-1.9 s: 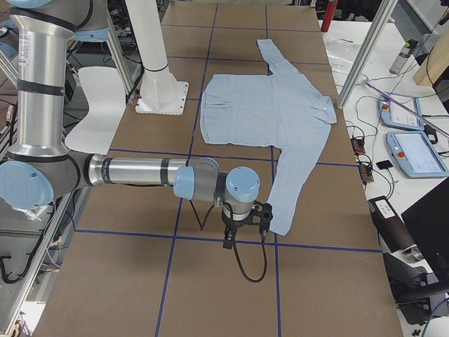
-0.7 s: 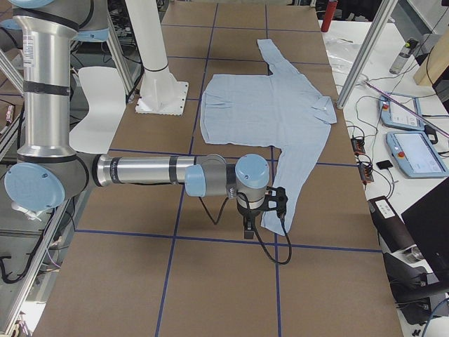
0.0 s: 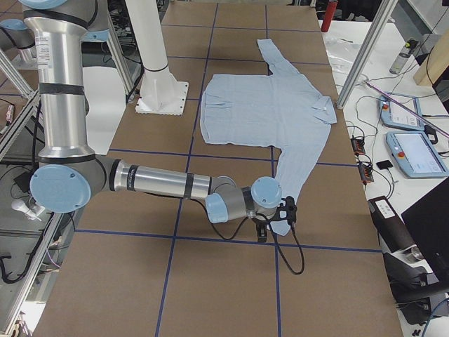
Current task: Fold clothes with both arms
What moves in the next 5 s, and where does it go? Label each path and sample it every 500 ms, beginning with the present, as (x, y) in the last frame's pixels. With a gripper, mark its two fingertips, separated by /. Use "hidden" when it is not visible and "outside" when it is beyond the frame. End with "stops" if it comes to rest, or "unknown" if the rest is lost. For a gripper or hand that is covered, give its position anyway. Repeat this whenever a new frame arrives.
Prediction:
robot's right gripper: (259, 212)/(260, 235) (267, 212)/(269, 234) (266, 214)/(269, 234) (265, 216)/(267, 233) (265, 220)/(267, 234) (263, 220)/(266, 233) (265, 220)/(267, 227) (272, 218)/(273, 219) (284, 189)/(284, 190) (295, 143)/(295, 143) (296, 95)/(296, 95)

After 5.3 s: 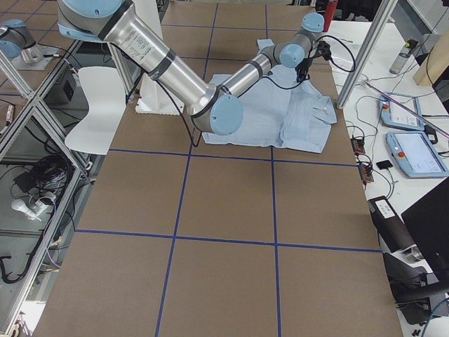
robot's left gripper: outside outside outside outside outside (261, 6)/(262, 11) (256, 25)/(259, 30) (256, 33)/(259, 38) (256, 35)/(259, 39) stops
robot's right gripper: (298, 82)/(298, 82) (292, 80)/(292, 80) (281, 87)/(282, 87) (275, 78)/(281, 85) (274, 75)/(279, 85) (273, 86)/(277, 97) (270, 98)/(275, 109) (269, 105)/(274, 117) stops

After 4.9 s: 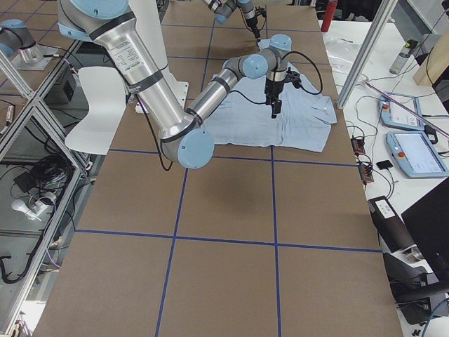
robot's left gripper: (256, 38)/(259, 42) (256, 39)/(258, 42) (257, 40)/(258, 42) (258, 42)/(258, 42) (259, 39)/(259, 39) (271, 37)/(271, 37) (284, 37)/(284, 37) (296, 45)/(296, 45) (288, 63)/(288, 63) (279, 76)/(279, 76) (278, 85)/(278, 85)
robot's right gripper: (268, 106)/(273, 118) (267, 105)/(273, 117) (267, 106)/(272, 118) (266, 106)/(272, 119) (265, 107)/(270, 120) (262, 112)/(267, 125) (260, 123)/(265, 137) (262, 133)/(268, 147) (261, 136)/(267, 150) stops

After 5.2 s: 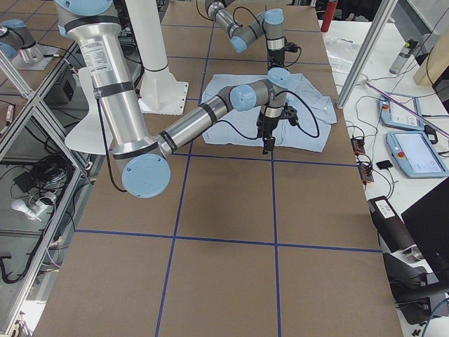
robot's left gripper: (279, 87)/(279, 87) (283, 90)/(283, 90) (285, 92)/(285, 92) (288, 93)/(288, 93) (288, 94)/(288, 94) (288, 97)/(288, 97) (281, 103)/(282, 103) (274, 103)/(281, 104) (271, 99)/(278, 100) (263, 86)/(268, 88) (252, 66)/(255, 69)
robot's right gripper: (259, 138)/(265, 153) (258, 140)/(264, 155) (259, 140)/(264, 155) (258, 141)/(264, 156) (258, 142)/(263, 158) (258, 144)/(263, 159) (258, 144)/(263, 159) (258, 143)/(263, 158) (257, 137)/(262, 153) (256, 127)/(258, 143) (235, 119)/(235, 134)

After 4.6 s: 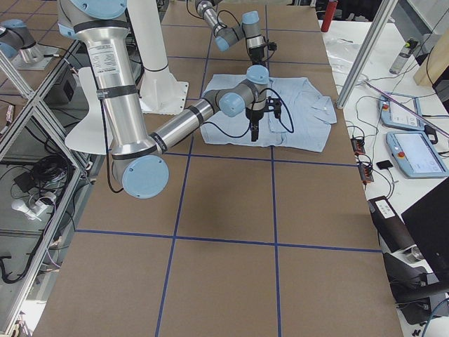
robot's left gripper: (260, 81)/(265, 84) (250, 64)/(254, 67) (249, 61)/(252, 65) (248, 62)/(251, 65) (248, 62)/(251, 66) (248, 62)/(251, 66) (247, 62)/(251, 66) (247, 62)/(251, 66) (248, 62)/(251, 66) (247, 62)/(251, 67) (240, 65)/(244, 70)
robot's right gripper: (253, 126)/(254, 141) (229, 120)/(228, 134) (213, 131)/(212, 145) (212, 135)/(211, 148) (211, 136)/(210, 146) (210, 137)/(209, 146) (210, 138)/(209, 146) (210, 142)/(210, 144) (210, 143)/(210, 143) (210, 142)/(210, 142) (211, 139)/(211, 139)

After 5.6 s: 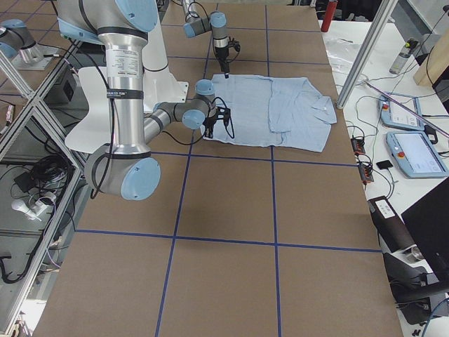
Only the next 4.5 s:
robot's left gripper: (222, 72)/(225, 79) (218, 72)/(221, 79) (215, 74)/(217, 80) (214, 75)/(216, 80) (215, 77)/(215, 77) (214, 73)/(214, 73) (217, 68)/(217, 68) (224, 65)/(224, 65) (227, 64)/(227, 64) (228, 63)/(228, 63)
robot's right gripper: (211, 137)/(211, 137) (211, 136)/(211, 136) (211, 136)/(211, 136) (211, 136)/(211, 137) (212, 136)/(212, 136) (212, 133)/(212, 133) (216, 128)/(216, 128) (221, 128)/(221, 129) (224, 133)/(224, 133) (226, 132)/(226, 133)

